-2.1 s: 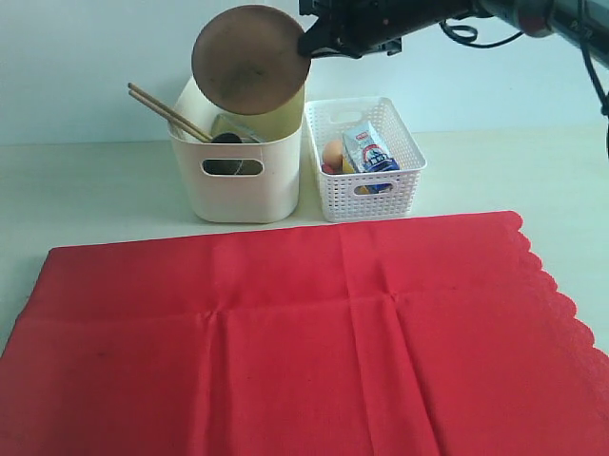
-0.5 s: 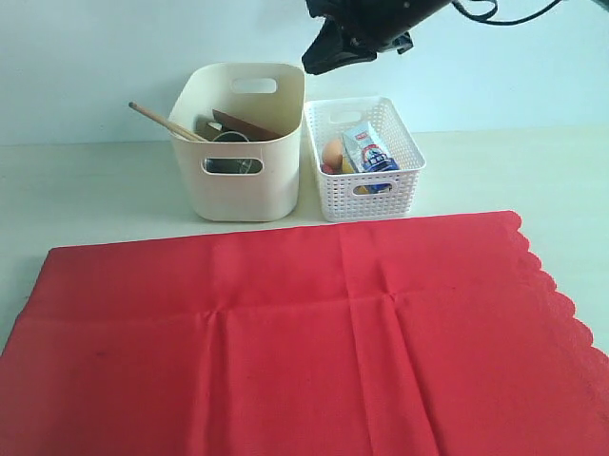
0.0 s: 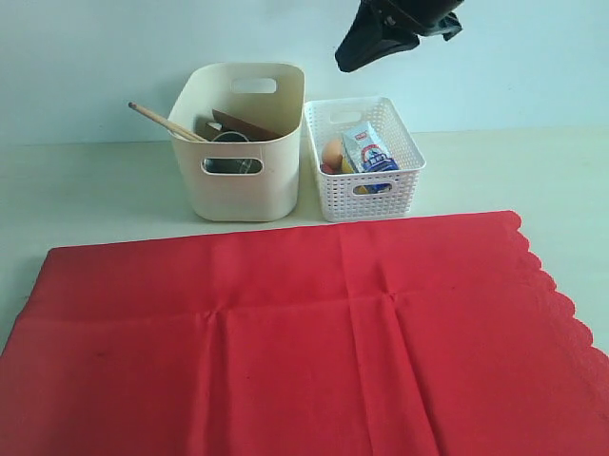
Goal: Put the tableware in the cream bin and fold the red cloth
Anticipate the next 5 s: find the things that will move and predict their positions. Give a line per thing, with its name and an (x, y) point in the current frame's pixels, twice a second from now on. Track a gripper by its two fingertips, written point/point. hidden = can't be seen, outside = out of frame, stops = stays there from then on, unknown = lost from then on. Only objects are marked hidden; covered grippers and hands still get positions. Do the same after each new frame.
robot's left gripper: outside outside outside outside outside outside outside outside outside (26, 313)/(27, 313) (15, 352)/(16, 352)
robot's right gripper: (339, 64)/(340, 64) (503, 99)/(503, 99) (572, 199)/(573, 199) (596, 182)/(596, 181) outside outside outside outside outside outside (588, 260)/(589, 260)

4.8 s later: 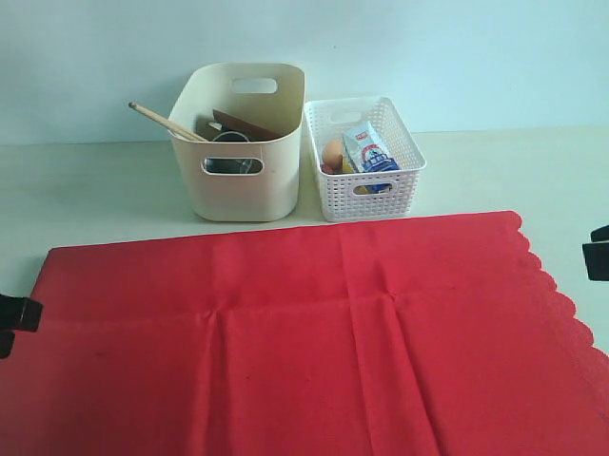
red cloth: (308, 346) (308, 346) (308, 346) (308, 346) (308, 346) (310, 346) (310, 345) (310, 345) (301, 343) (296, 340) (282, 336)
robot's left gripper: (37, 345)/(38, 345) outside/(4, 353) outside/(53, 341) (24, 373)/(77, 347) (55, 374)/(103, 346) (110, 355)/(142, 325) (123, 344)/(141, 325) (132, 335)/(134, 333) (105, 311)/(107, 309) (101, 293)/(103, 291) (72, 277)/(73, 276)
robot's right gripper: (599, 240)/(600, 240) (574, 284)/(575, 284) (546, 309)/(546, 309) (529, 311)/(529, 311) (529, 313)/(530, 313) (529, 313)/(530, 313) (529, 314)/(530, 314) (529, 314)/(530, 314) (529, 314)/(530, 314) (528, 314)/(529, 314) (505, 358)/(505, 358)

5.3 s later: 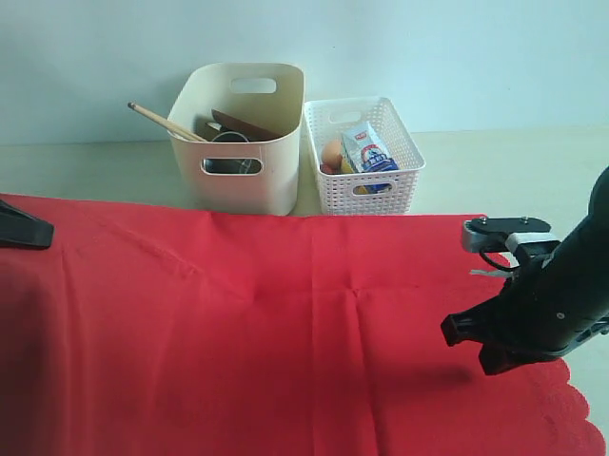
red cloth: (273, 333) (280, 333) (334, 338) (396, 343) (406, 345) (416, 348) (426, 349) (427, 345) (430, 341) (435, 336) (438, 334)
robot's left gripper: (78, 242)/(80, 241) (176, 228)/(178, 227) (353, 196)/(356, 194) (458, 198)/(462, 196) (466, 242)/(469, 241) (515, 291)/outside (403, 328)/(466, 393) (346, 383)/(373, 420) (344, 419)/(345, 419) stops
robot's right gripper: (487, 365)/(487, 365) (476, 366)/(476, 366) (451, 371)/(452, 371) (450, 372)/(451, 372) (544, 338)/(545, 338) outside (546, 259)/(547, 259) (409, 344)/(410, 344) (425, 327)/(425, 327) (493, 222)/(493, 221) (553, 196)/(554, 196)

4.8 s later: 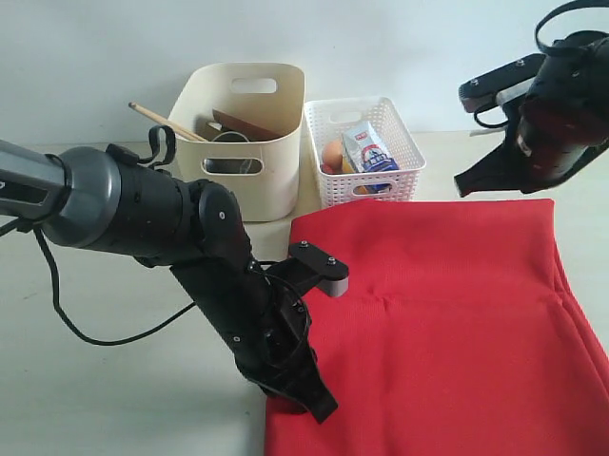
robot's left gripper: (346, 420)/(347, 420) (338, 406)/(338, 406) (332, 316)/(333, 316) (208, 174)/(209, 175) outside outside outside outside outside outside outside
robot's right gripper: (523, 181)/(524, 181) (557, 225)/(557, 225) (556, 218)/(587, 229) (531, 250)/(597, 273) (508, 272)/(572, 291) (508, 270)/(573, 289) (516, 274)/(582, 290) (519, 275)/(585, 290) (521, 277)/(588, 291) (515, 282)/(580, 296) (503, 287)/(555, 302)

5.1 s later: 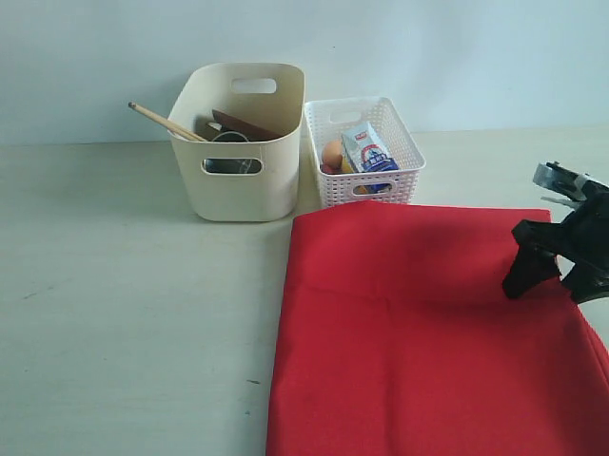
red cloth: (439, 336) (429, 337) (470, 337) (511, 336) (536, 325) (539, 286) (537, 239) (537, 226) stops
robot's right gripper: (505, 292)/(551, 306) (486, 301)/(517, 305) (596, 329)/(598, 329) outside outside outside outside outside outside (594, 141)/outside (566, 193)/(567, 193)

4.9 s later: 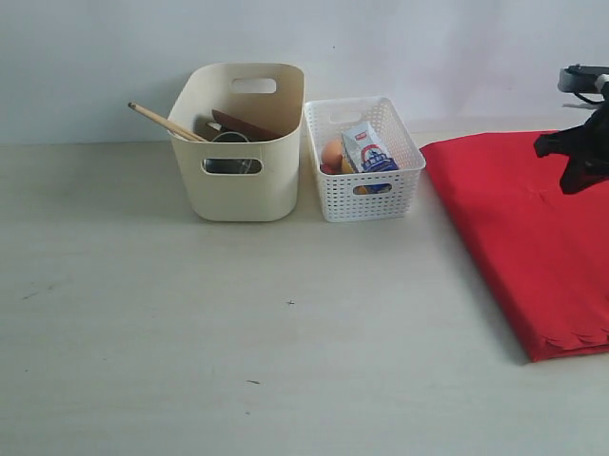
red cloth: (534, 227) (534, 227) (532, 204) (530, 201) (529, 198) stops
robot's right gripper: (567, 188)/(568, 188) (552, 233)/(552, 233) (545, 211)/(545, 211) (536, 198)/(536, 198) (565, 129)/(565, 129) outside (607, 163)/(607, 163) (606, 163)/(607, 163) (607, 162)/(607, 162) (607, 157)/outside outside

